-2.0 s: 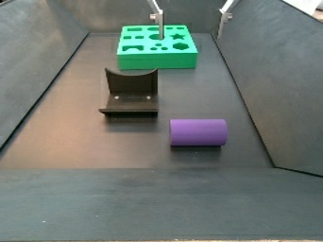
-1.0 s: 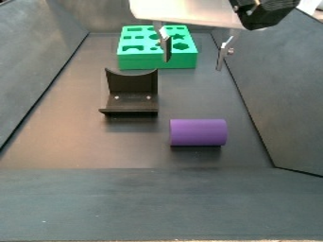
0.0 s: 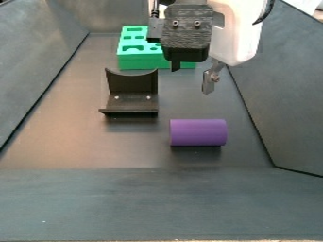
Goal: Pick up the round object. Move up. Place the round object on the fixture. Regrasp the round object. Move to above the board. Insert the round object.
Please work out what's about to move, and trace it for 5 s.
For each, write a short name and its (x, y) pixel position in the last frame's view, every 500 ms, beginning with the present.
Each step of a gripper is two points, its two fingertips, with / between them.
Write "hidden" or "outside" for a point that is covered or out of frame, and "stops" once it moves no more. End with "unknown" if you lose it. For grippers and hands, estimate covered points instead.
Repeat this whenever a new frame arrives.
purple cylinder: (198, 132) (198, 132) (198, 132) (198, 132) (197, 131) (197, 132) (197, 123) (200, 105) (204, 81) (210, 49) (181, 19)
gripper: (176, 71)/(205, 90) (183, 95)/(205, 119) (194, 119)/(210, 146) (203, 127)/(219, 156) (204, 130)/(211, 143) (204, 130)/(211, 143) (205, 122)/(213, 135) (208, 107)/(216, 120) (213, 85)/(222, 97) (220, 58)/(231, 69) (191, 28)/(205, 36)

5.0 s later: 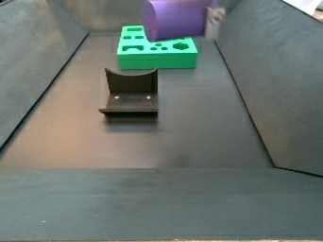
purple cylinder: (181, 19) (162, 11) (144, 3) (131, 22) (128, 26) (129, 34) (132, 65) (130, 84) stops
gripper: (191, 28)/(205, 36) (167, 12)/(185, 17) (146, 4)/(166, 7) (126, 22)/(145, 25) (118, 21)/(138, 24) (119, 21)/(138, 22) (122, 52)/(140, 51) (122, 76)/(138, 76) (122, 76)/(138, 76) (109, 63)/(146, 63) (103, 36)/(144, 36)

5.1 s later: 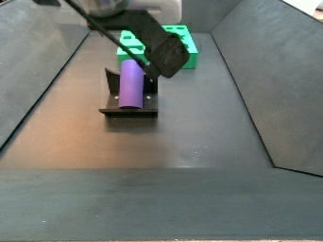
purple cylinder: (131, 84) (131, 84) (131, 84) (131, 84) (131, 84) (131, 84) (131, 84) (131, 84) (131, 84) (132, 84) (131, 72)
gripper: (103, 31)/(145, 32) (106, 5)/(147, 4) (106, 9)/(147, 5) (106, 11)/(148, 6) (106, 10)/(150, 6) (106, 8)/(151, 6) (105, 7)/(151, 4) (110, 33)/(153, 30) (114, 62)/(153, 59) (115, 81)/(152, 78) (125, 75)/(142, 74)

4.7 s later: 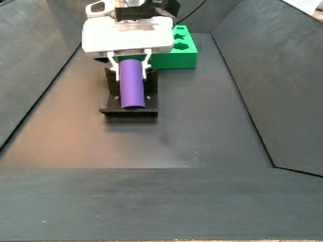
purple cylinder: (132, 83) (131, 64) (129, 36) hidden hidden hidden hidden hidden hidden hidden hidden
gripper: (122, 82)/(144, 80) (124, 64)/(141, 62) (120, 35)/(139, 35) outside/(138, 0) outside outside outside outside outside outside outside

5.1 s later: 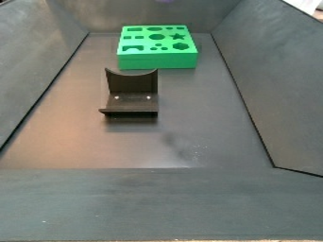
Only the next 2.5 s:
purple cylinder: hidden (158, 2) (157, 14) (155, 20) (155, 22) (160, 34)
gripper: outside outside (151, 9)/(163, 10) (149, 14)/(161, 15) (149, 17)/(161, 17) (154, 29)/(166, 29)

